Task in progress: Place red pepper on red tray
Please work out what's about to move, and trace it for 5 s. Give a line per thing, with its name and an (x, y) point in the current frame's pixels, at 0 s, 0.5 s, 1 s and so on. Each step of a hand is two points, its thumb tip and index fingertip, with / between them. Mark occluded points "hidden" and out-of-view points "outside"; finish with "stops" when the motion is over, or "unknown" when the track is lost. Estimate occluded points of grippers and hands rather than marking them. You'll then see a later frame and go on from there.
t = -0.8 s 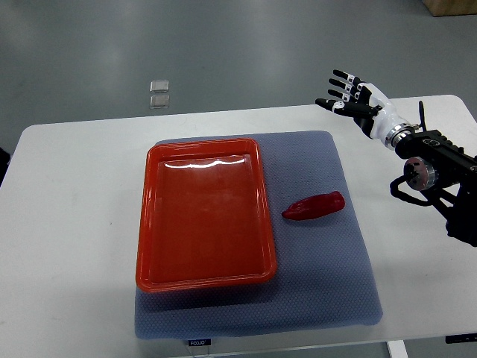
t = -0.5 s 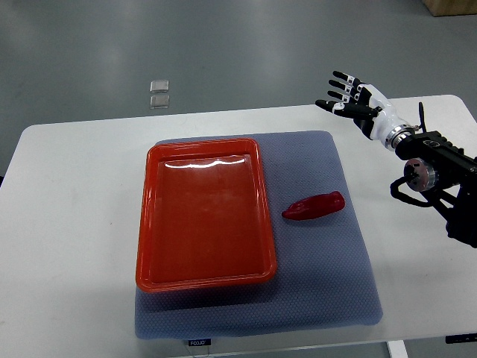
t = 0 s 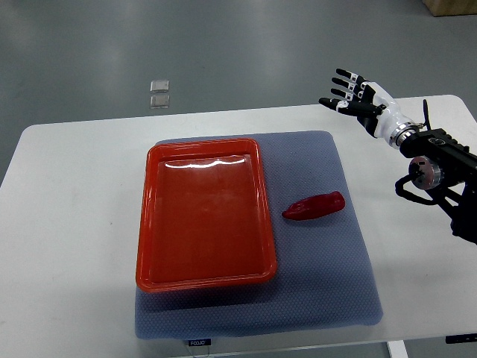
red pepper: (315, 207) (315, 207) (315, 207) (315, 207) (316, 208) (314, 204) (294, 181) (225, 184) (201, 208) (203, 213) (203, 213)
white and black robot hand: (320, 101)/(337, 71) (333, 97)/(349, 66) (315, 147)/(305, 94) (319, 172)/(305, 131) (324, 196)/(307, 169) (326, 211)/(306, 194) (304, 189)/(286, 170) (236, 190)/(217, 172) (216, 209)/(193, 189) (241, 189)/(213, 150) (279, 147)/(274, 108)

